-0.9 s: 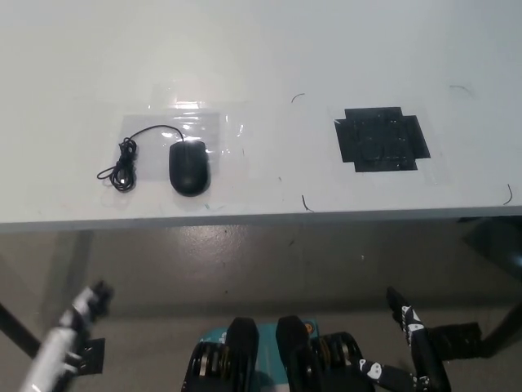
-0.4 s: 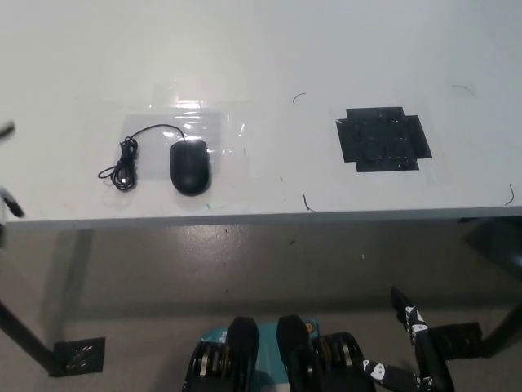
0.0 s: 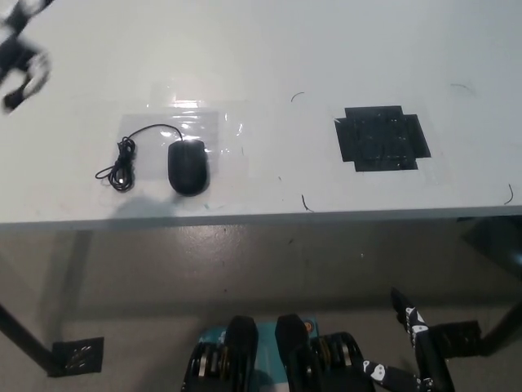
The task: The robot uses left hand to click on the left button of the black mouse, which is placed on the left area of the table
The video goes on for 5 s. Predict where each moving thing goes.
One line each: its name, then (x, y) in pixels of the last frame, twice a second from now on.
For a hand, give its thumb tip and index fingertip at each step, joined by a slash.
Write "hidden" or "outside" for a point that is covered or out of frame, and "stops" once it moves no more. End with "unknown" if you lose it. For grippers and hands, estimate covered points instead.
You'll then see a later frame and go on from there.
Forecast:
left robot hand: (55, 0)/(7, 107) (197, 17)/(155, 87) (205, 42)/(171, 78) (211, 83)/(179, 100) (212, 109)/(178, 128) (209, 122)/(177, 140) (215, 135)/(181, 150) (216, 137)/(182, 153) (197, 31)/(153, 50) (204, 45)/(170, 102) (215, 263)/(214, 278)
right robot hand: (356, 363)/(393, 290) (356, 363)/(396, 292) (360, 359)/(400, 287) (364, 357)/(403, 285) (364, 355)/(403, 283) (364, 354)/(403, 283) (364, 354)/(403, 282) (363, 353)/(402, 280) (363, 355)/(401, 283) (364, 366)/(403, 294) (365, 381)/(405, 310)

